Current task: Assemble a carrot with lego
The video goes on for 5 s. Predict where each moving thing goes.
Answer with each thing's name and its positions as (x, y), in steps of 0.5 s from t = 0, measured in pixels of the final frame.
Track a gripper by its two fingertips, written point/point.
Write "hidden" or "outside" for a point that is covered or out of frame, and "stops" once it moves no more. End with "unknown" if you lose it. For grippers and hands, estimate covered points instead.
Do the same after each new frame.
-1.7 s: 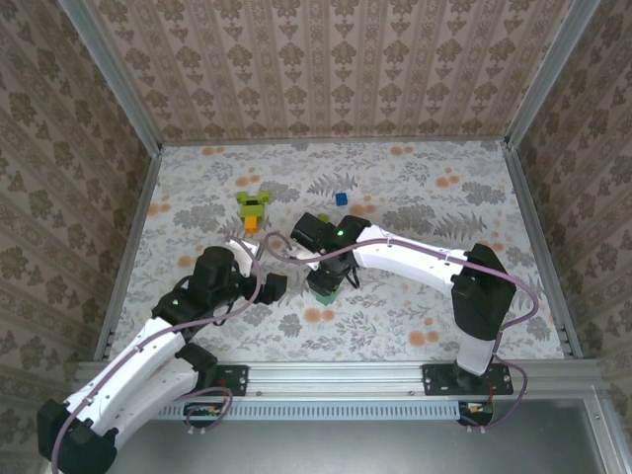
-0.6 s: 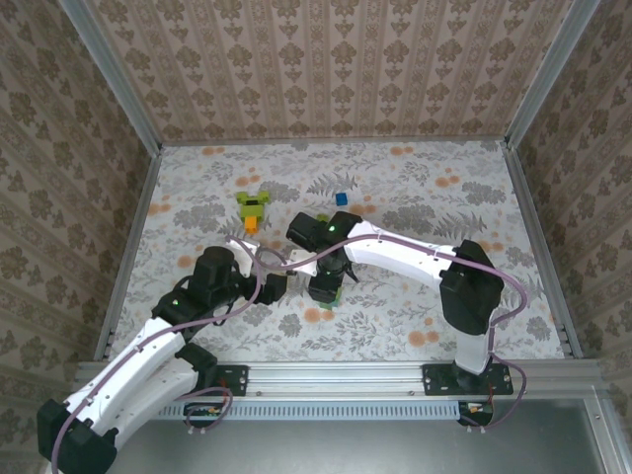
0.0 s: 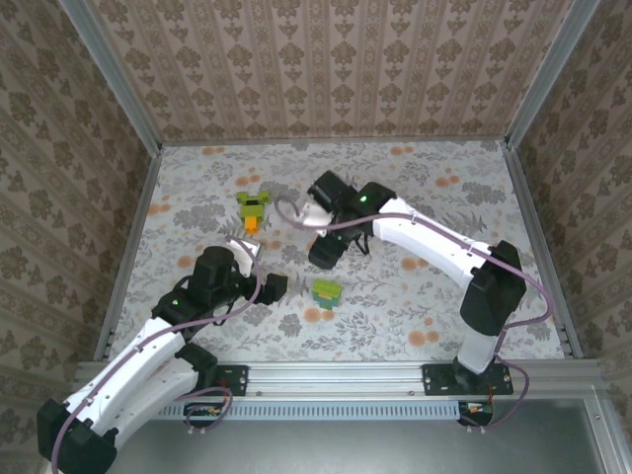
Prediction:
long lime green brick: (327, 288) (327, 288) (327, 288) (327, 288) (327, 288) (327, 288) (327, 288) (328, 287) hidden (289, 265) (289, 265)
small lime green brick: hidden hidden (322, 220) (322, 220) (324, 220) (338, 219) hidden hidden hidden (374, 240) (373, 253)
robot's left gripper: (254, 264)/(284, 277) (253, 264)/(284, 277) (254, 265)/(284, 277) (254, 264)/(284, 277) (254, 264)/(284, 277) (270, 259)/(297, 278) (301, 284)/(317, 314) (315, 281)/(326, 317) (309, 270)/(324, 305) (266, 241)/(294, 267) (245, 244)/(276, 260)
robot's right gripper: (318, 260)/(331, 237) (309, 207)/(333, 200) (313, 213)/(334, 213) (314, 220)/(335, 222) (318, 221)/(330, 222) (326, 219)/(336, 220) (350, 219)/(360, 220) (366, 228)/(377, 228) (368, 227)/(378, 227) (369, 240)/(379, 240) (364, 254)/(382, 252)

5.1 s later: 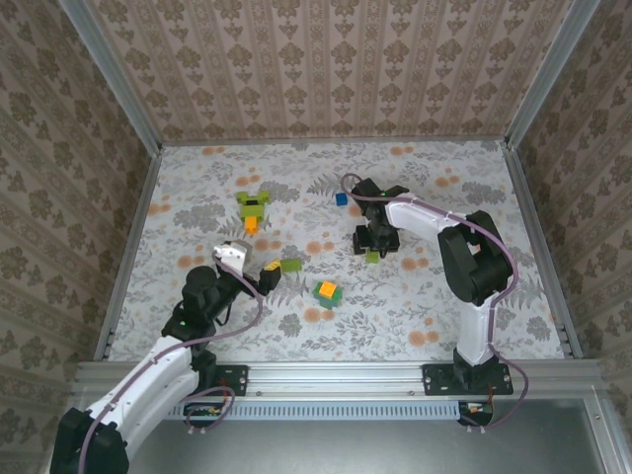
long lime green brick: (289, 265) hidden hidden hidden hidden hidden hidden hidden (401, 274) (396, 275) (391, 276)
robot's left gripper: (245, 245)/(276, 260) (208, 246)/(243, 247) (185, 259)/(215, 249) (189, 259)/(218, 250) stops
robot's right gripper: (363, 252)/(382, 251) (301, 229)/(316, 216) (298, 275)/(305, 256) (289, 278)/(295, 258) (289, 279)/(294, 259) (292, 275)/(295, 263) (302, 241)/(306, 238) (362, 227)/(366, 228) (392, 269)/(396, 272) (395, 276)/(401, 280) (403, 277)/(413, 284)

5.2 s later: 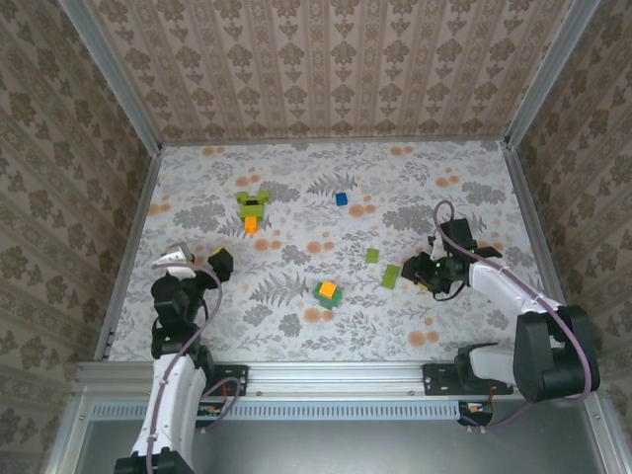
long lime green brick: (391, 276) (391, 276) (393, 277) (395, 277) (395, 277) (392, 277) (388, 277) (383, 277) (377, 277) stops
robot's right gripper: (403, 276)/(414, 282) (387, 272)/(398, 277) (385, 271)/(395, 277) (388, 272)/(399, 277) (393, 273)/(398, 275) (401, 275)/(404, 276) (386, 274)/(387, 275) (387, 274)/(391, 278) (393, 281)/(401, 286) (366, 263)/(385, 263) (373, 275)/(393, 273)

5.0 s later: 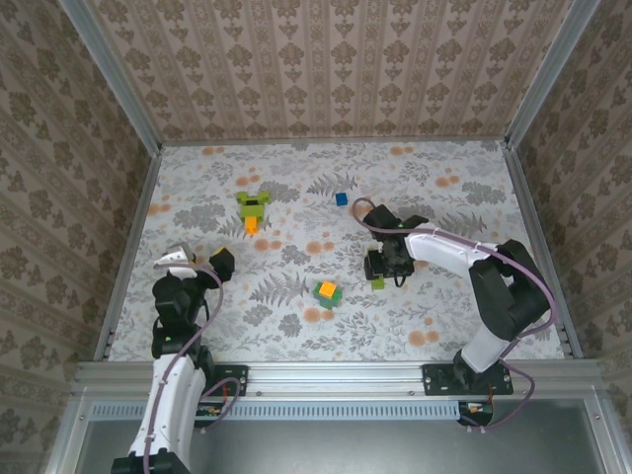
long lime green brick: (377, 277) (377, 277) (377, 277) (378, 277) (369, 271) hidden hidden hidden hidden (328, 286) (328, 287)
robot's right gripper: (373, 276)/(393, 273) (371, 280)/(390, 277) (370, 280)/(389, 276) (371, 278)/(387, 275) (375, 278)/(384, 276) (347, 266)/(354, 260) (332, 276)/(337, 268) (329, 280)/(333, 272) (326, 287)/(329, 279) stops

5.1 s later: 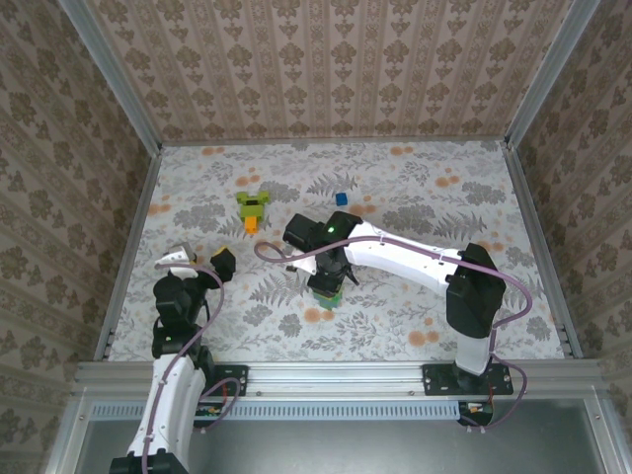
robot's left gripper: (195, 255)/(224, 248) (195, 255)/(224, 248) (195, 255)/(224, 248) (195, 255)/(224, 248) (195, 255)/(224, 248) (195, 255)/(225, 248) (195, 255)/(225, 248) (195, 255)/(225, 248) (195, 255)/(225, 248) (195, 255)/(225, 248) (227, 250)/(256, 254)
robot's right gripper: (325, 290)/(329, 282) (324, 292)/(328, 284) (324, 292)/(328, 285) (322, 296)/(329, 280) (319, 295)/(329, 275) (341, 251)/(360, 237) (370, 246)/(392, 245) (365, 252)/(386, 253) (365, 252)/(383, 254) (366, 256)/(381, 257) (373, 256)/(383, 257)

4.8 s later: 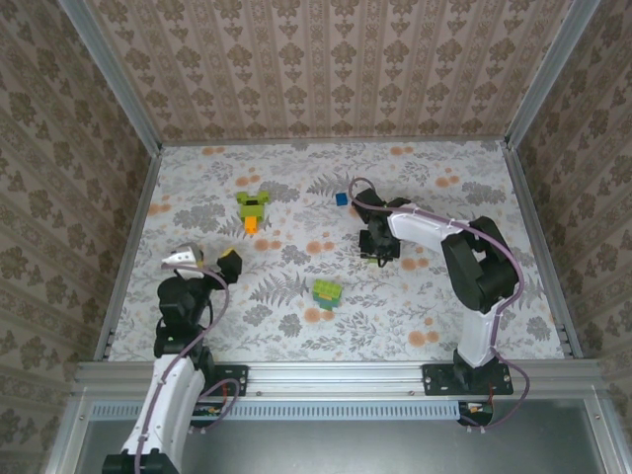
robot's left gripper: (202, 253)/(231, 248) (274, 245)/(297, 262) (305, 274)/(317, 310) (307, 269)/(323, 303) (313, 270)/(328, 302) (318, 269)/(331, 302) (323, 276)/(332, 301) (324, 278)/(332, 303) (326, 281)/(333, 304) (329, 286)/(334, 305) (329, 288)/(334, 303)

